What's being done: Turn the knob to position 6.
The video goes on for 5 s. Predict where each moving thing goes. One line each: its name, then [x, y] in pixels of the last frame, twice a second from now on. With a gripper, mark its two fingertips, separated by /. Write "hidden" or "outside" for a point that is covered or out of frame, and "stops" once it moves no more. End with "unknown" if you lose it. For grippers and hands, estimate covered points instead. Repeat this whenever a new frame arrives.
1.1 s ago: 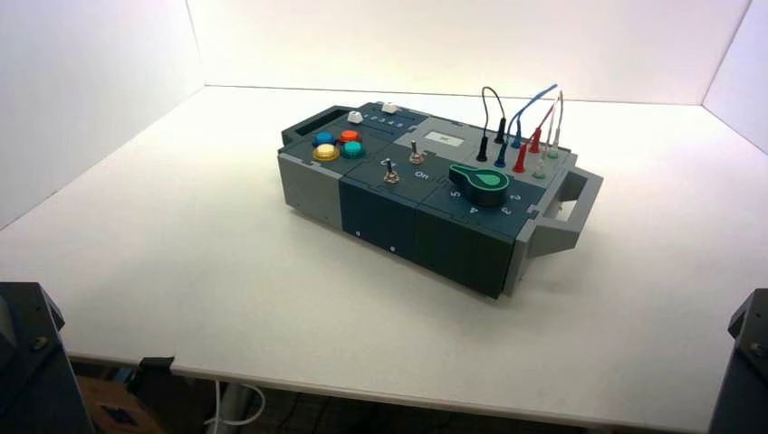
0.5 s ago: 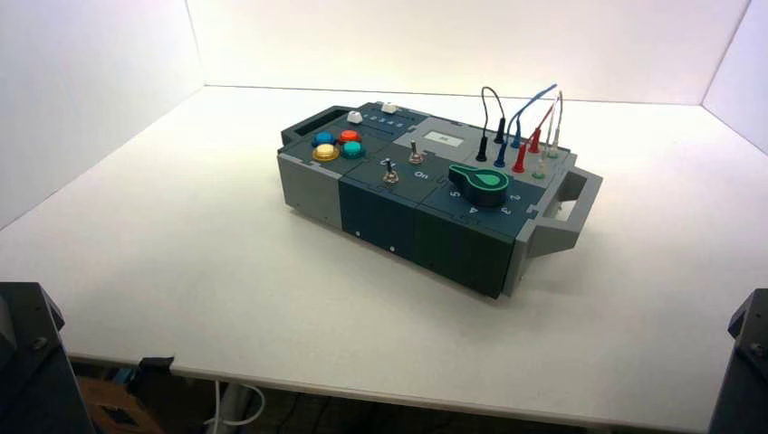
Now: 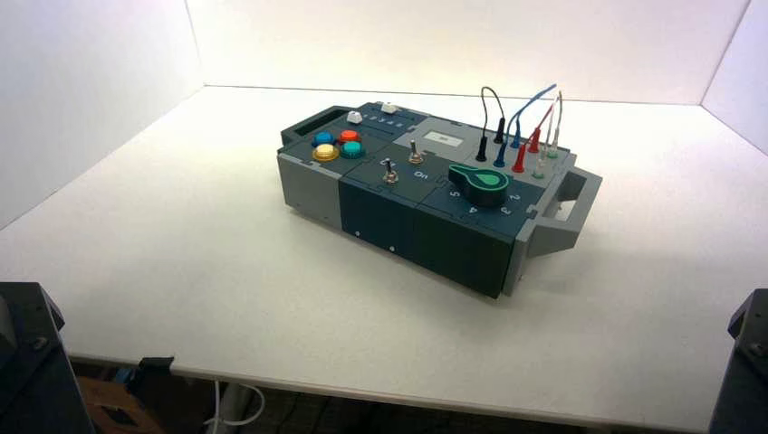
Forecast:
robot's right gripper: outside [522, 11]/[522, 11] [468, 92]/[469, 92] [464, 132]/[464, 132] [457, 155]/[457, 155] [456, 170]/[456, 170] [447, 163]/[448, 163] stops

